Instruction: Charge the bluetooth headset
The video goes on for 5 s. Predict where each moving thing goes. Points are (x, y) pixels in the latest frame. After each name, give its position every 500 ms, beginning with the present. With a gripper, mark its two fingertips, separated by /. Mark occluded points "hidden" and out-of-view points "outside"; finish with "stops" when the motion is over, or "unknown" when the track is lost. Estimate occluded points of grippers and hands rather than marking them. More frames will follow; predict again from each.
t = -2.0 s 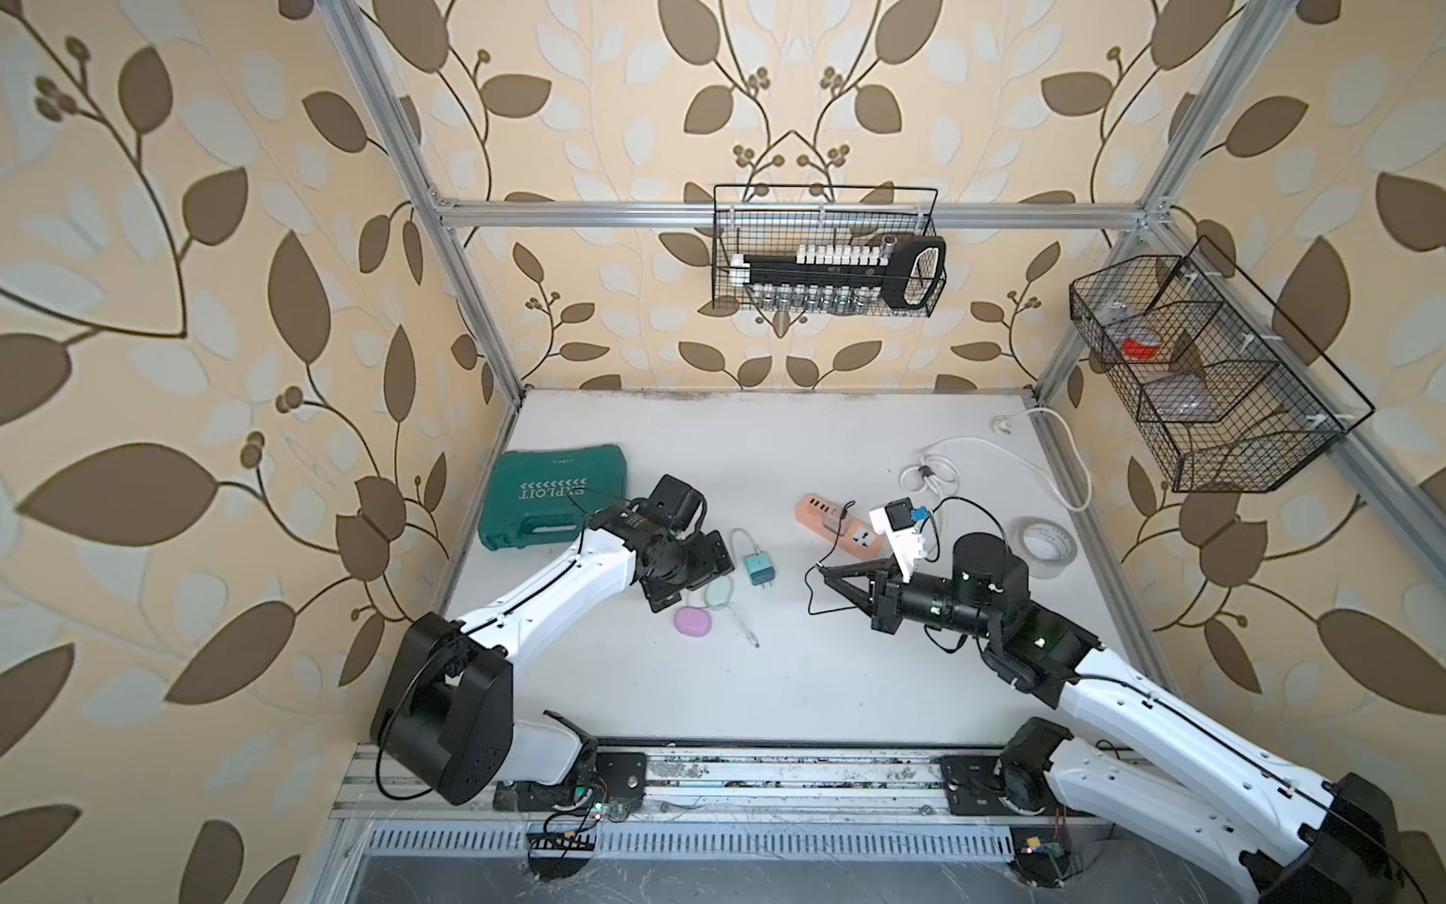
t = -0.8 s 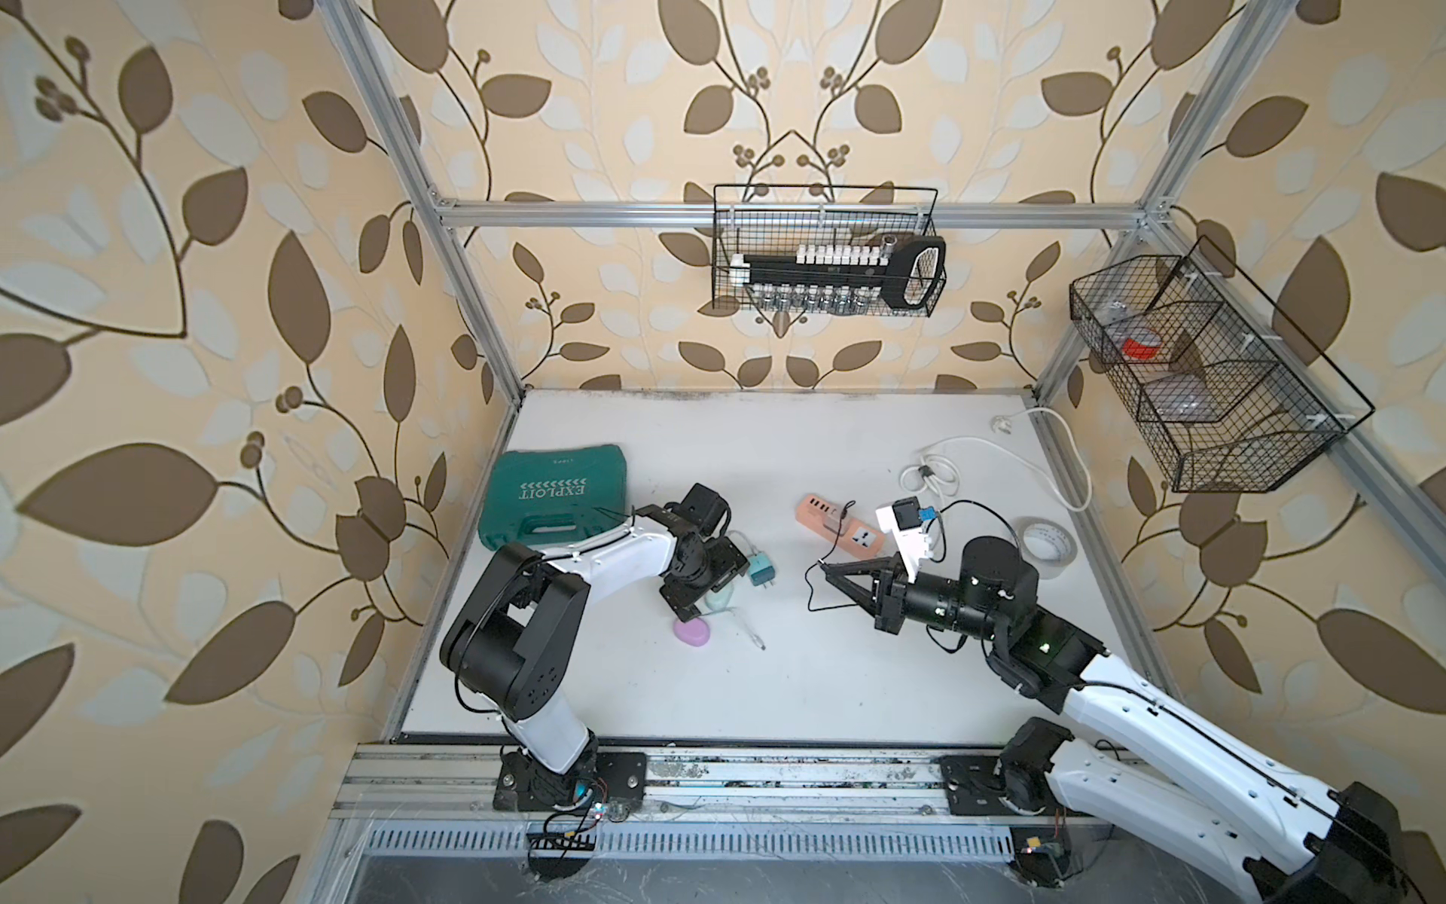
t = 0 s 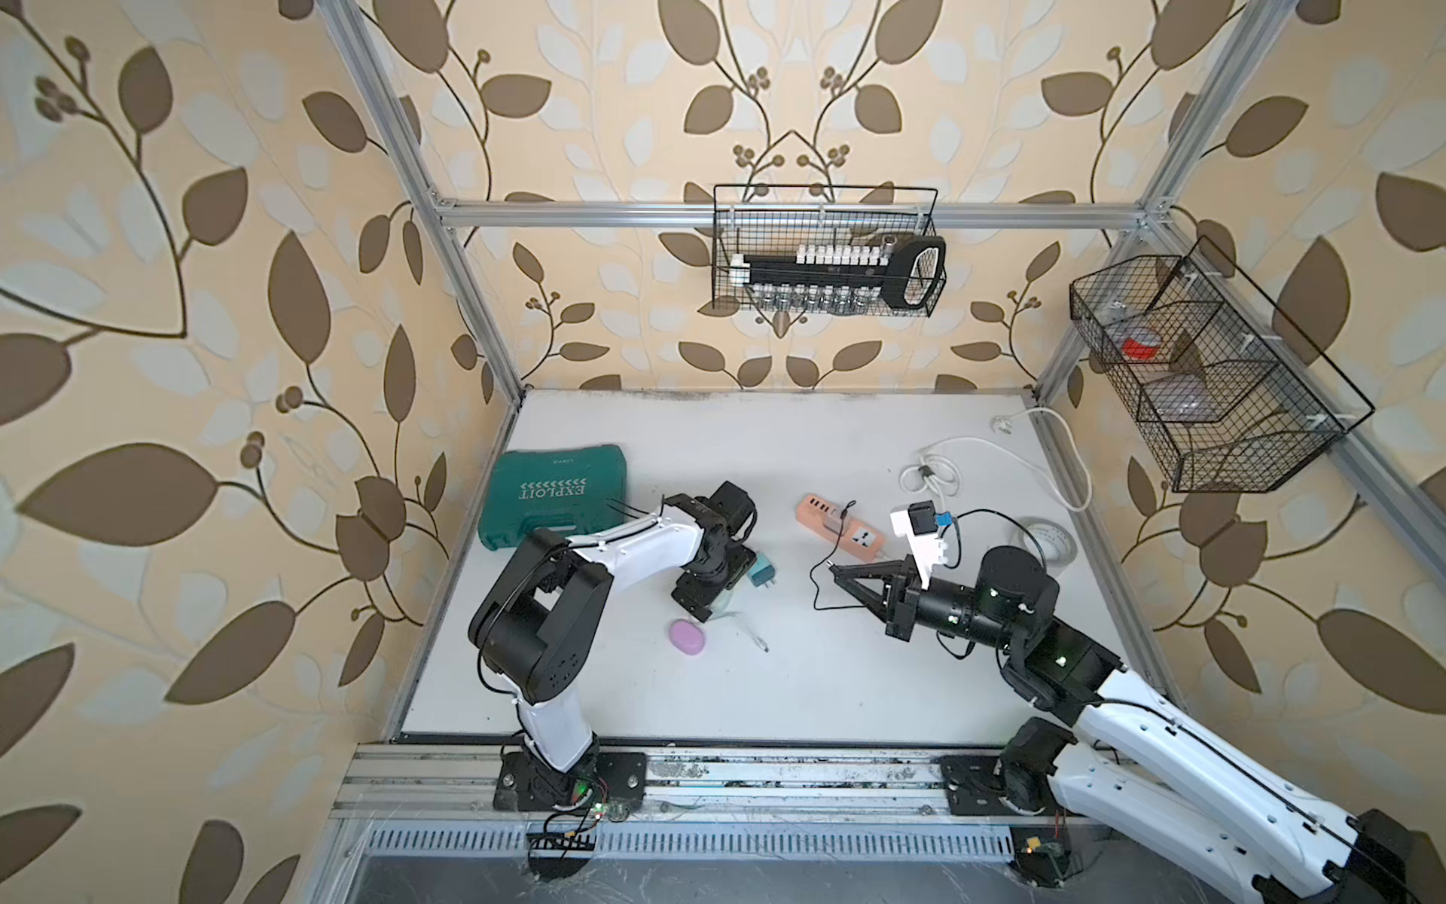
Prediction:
robot's left gripper: (707, 613)/(740, 574) (709, 616)/(738, 578) (710, 616)/(737, 580) (708, 615)/(732, 581) (710, 612)/(730, 585) (708, 579)/(732, 552) (707, 545)/(731, 516) (715, 548)/(740, 519) (701, 544)/(727, 515) stops
robot's right gripper: (836, 576)/(837, 575) (837, 577)/(838, 576) (837, 577)/(838, 576) (837, 578)/(838, 577) (837, 578)/(838, 577) (833, 585)/(834, 583) (799, 586)/(801, 585) (760, 564)/(762, 562) (736, 556)/(738, 555) (727, 547)/(728, 546) (720, 548)/(721, 547)

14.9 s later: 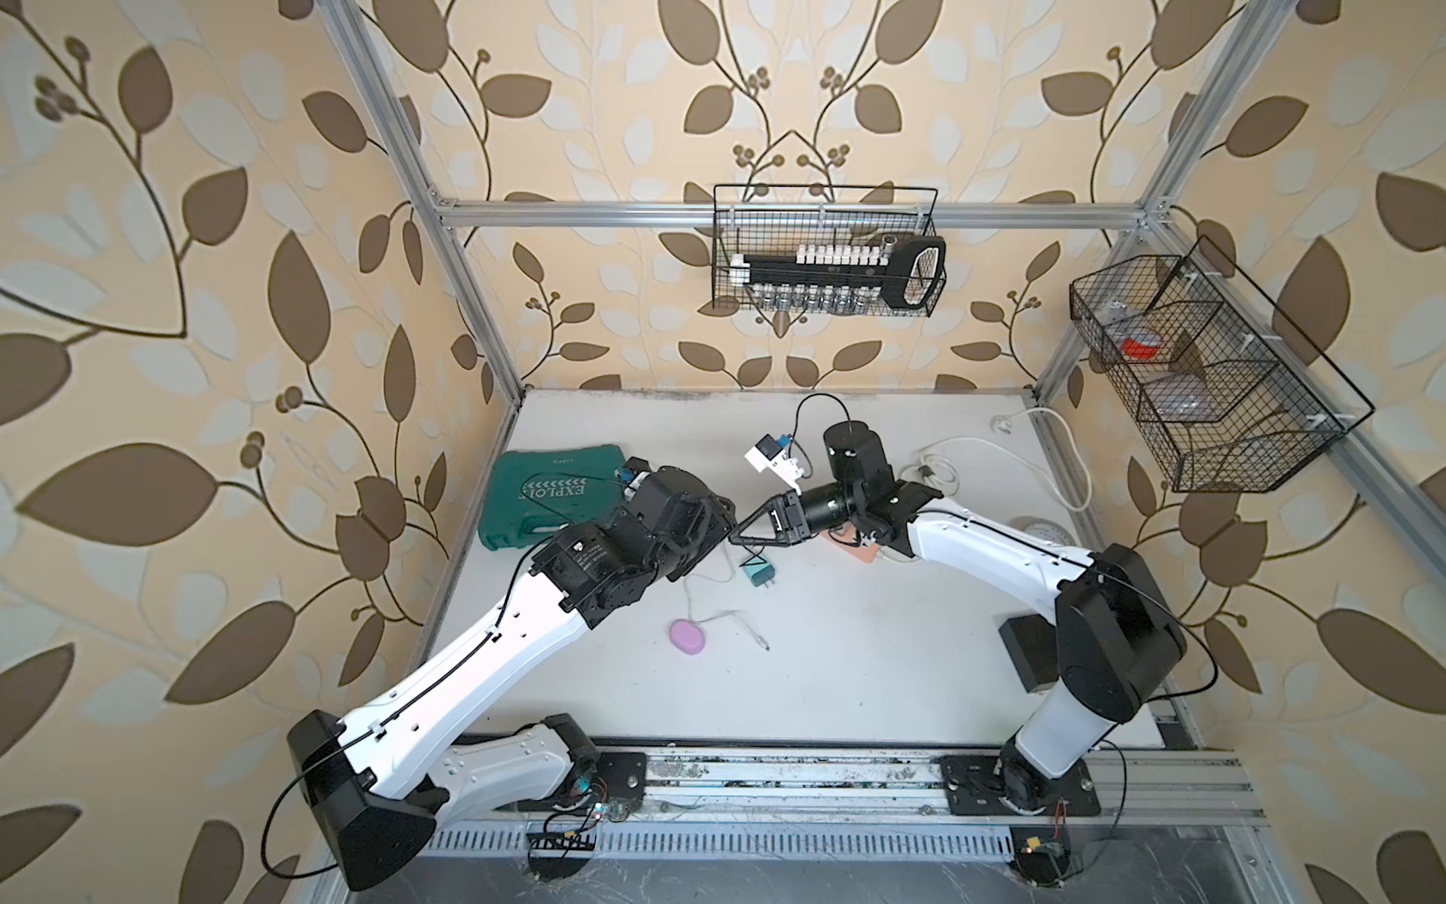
robot's left gripper: (705, 534)/(732, 509) (708, 536)/(735, 511) (701, 535)/(729, 510) (701, 531)/(729, 505) (699, 534)/(726, 508) (690, 545)/(717, 519) (676, 536)/(701, 509) (676, 532)/(698, 507) (677, 538)/(698, 515) (680, 536)/(701, 514) (673, 540)/(708, 507)
robot's right gripper: (731, 536)/(732, 536) (735, 535)/(736, 536) (725, 532)/(726, 531) (724, 526)/(725, 526) (727, 525)/(733, 523) (771, 537)/(779, 531) (818, 570)/(828, 561) (833, 591)/(845, 581) stops

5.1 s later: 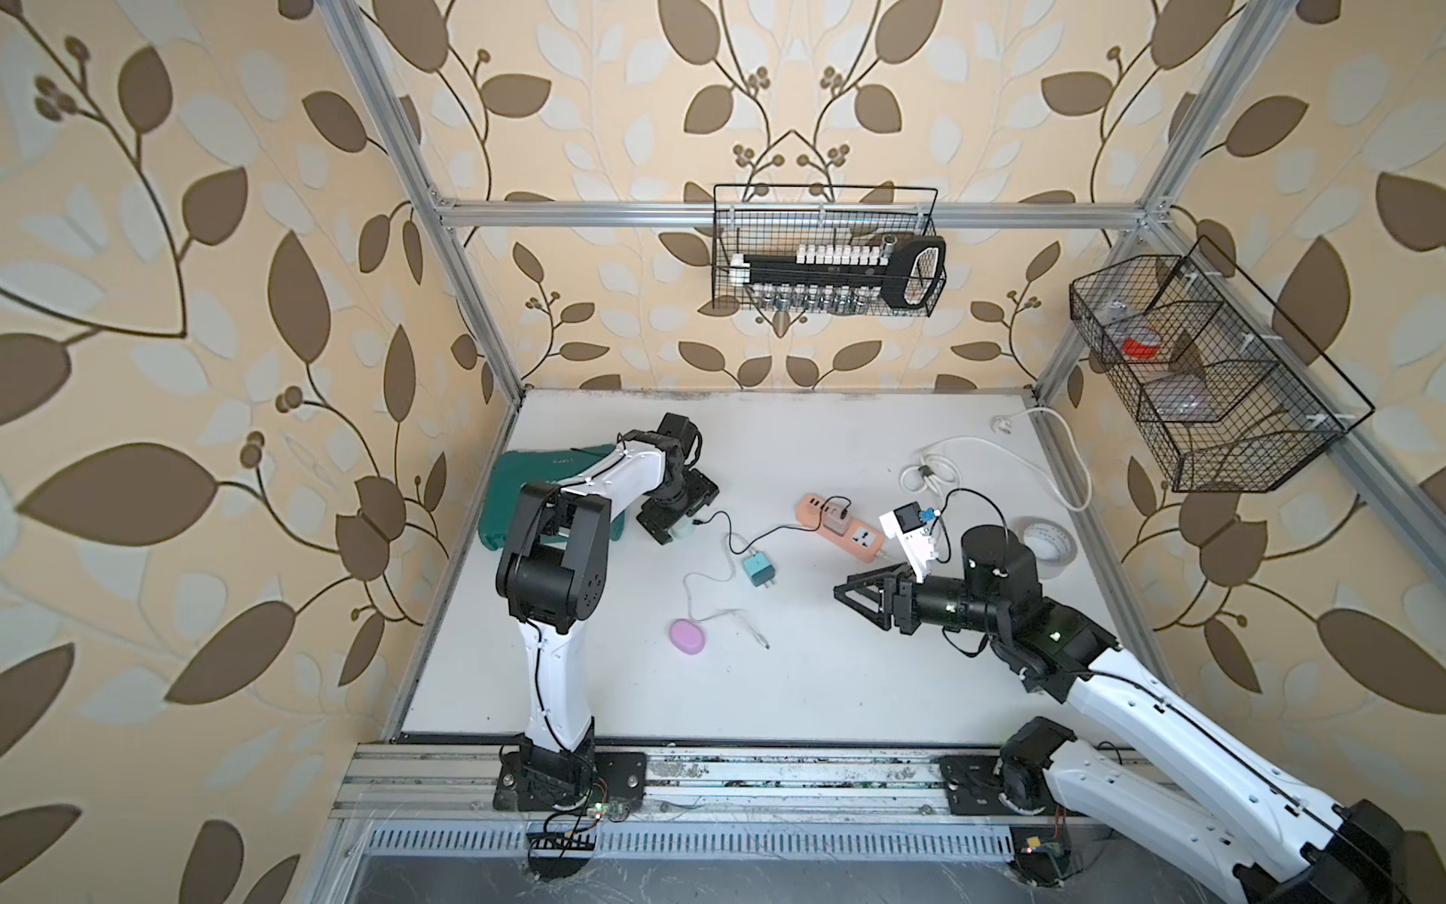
teal charger plug: (759, 567) (759, 567) (759, 567) (759, 567) hidden hidden hidden hidden hidden hidden (764, 599)
robot's left gripper: (673, 538)/(708, 504) (661, 516)/(700, 480) (633, 570)/(679, 538) (622, 622)/(670, 589) (628, 621)/(675, 588) (629, 620)/(676, 588) stops
robot's right gripper: (836, 593)/(849, 584) (836, 592)/(850, 584) (816, 612)/(835, 602) (756, 574)/(786, 557) (744, 572)/(773, 552) (748, 579)/(771, 562) (754, 589)/(770, 577) (755, 609)/(777, 590) (756, 614)/(781, 594) (743, 597)/(769, 578) (745, 597)/(763, 584)

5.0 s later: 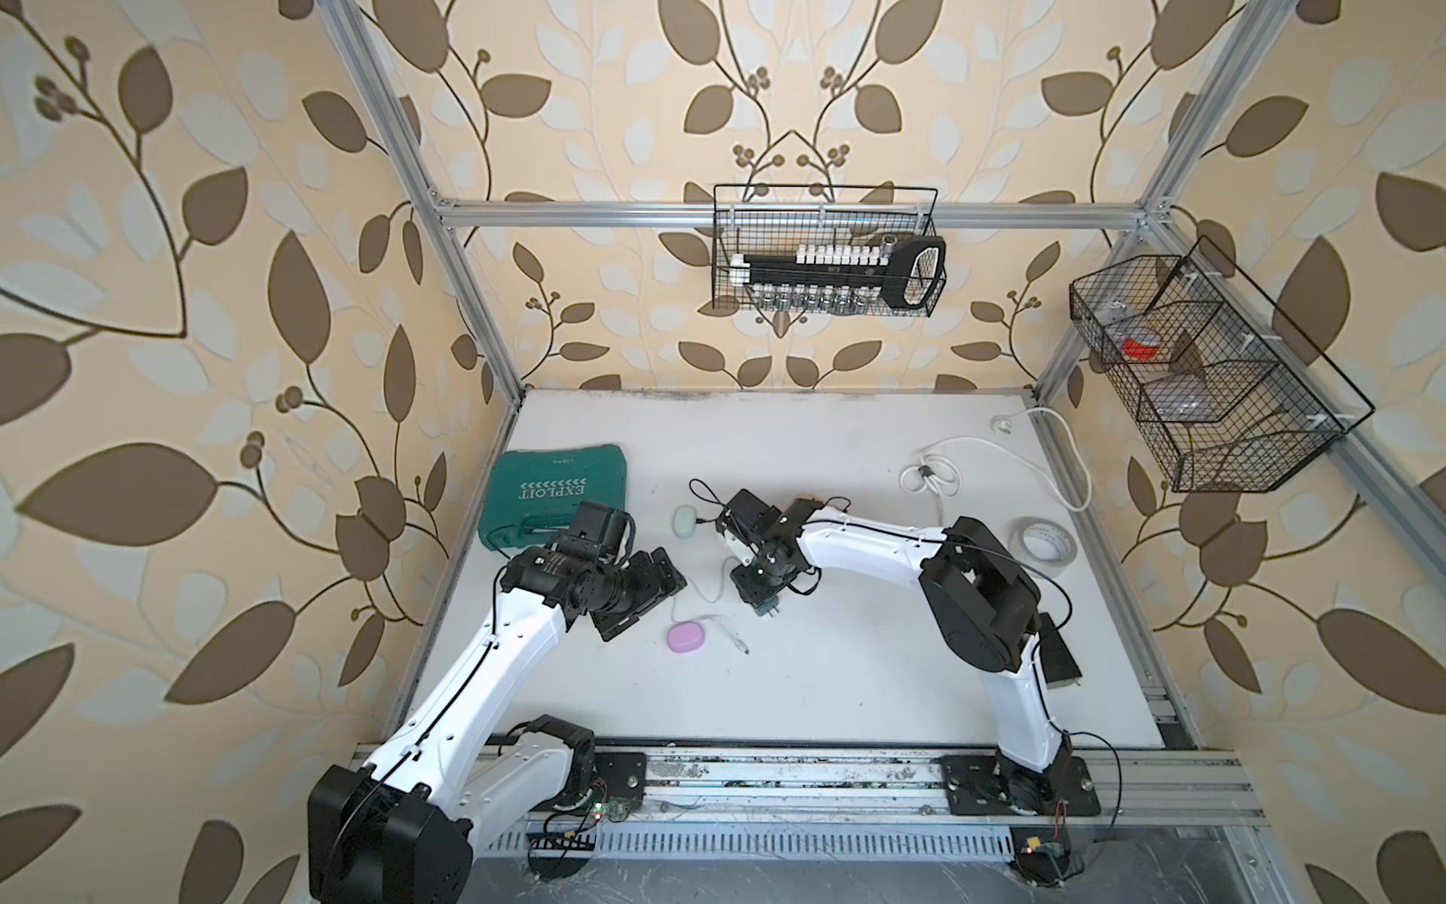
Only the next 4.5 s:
teal charger plug: (764, 599) (767, 588) (765, 548) (774, 541) (778, 535) (778, 535) (775, 538) (781, 550) (794, 565) (807, 581)
white charging cable: (709, 599) (712, 588) (729, 533) (746, 513) (756, 501) (759, 499) (761, 501) (770, 510) (784, 523) (798, 536)
robot's left gripper: (639, 615)/(684, 583) (642, 608)/(684, 581) (690, 591)/(732, 580) (726, 567)/(777, 569) (744, 550)/(785, 553) (766, 549)/(782, 551) (765, 552)/(780, 555) (774, 571)/(788, 577) (793, 594)/(803, 602) (801, 598)/(809, 606)
robot's right gripper: (745, 597)/(763, 584) (749, 581)/(766, 570) (753, 540)/(771, 534) (760, 530)/(777, 529) (762, 524)/(780, 523) (761, 524)/(778, 524) (771, 525)/(799, 522) (810, 544)/(827, 535) (815, 582)/(814, 562) (809, 598)/(805, 582)

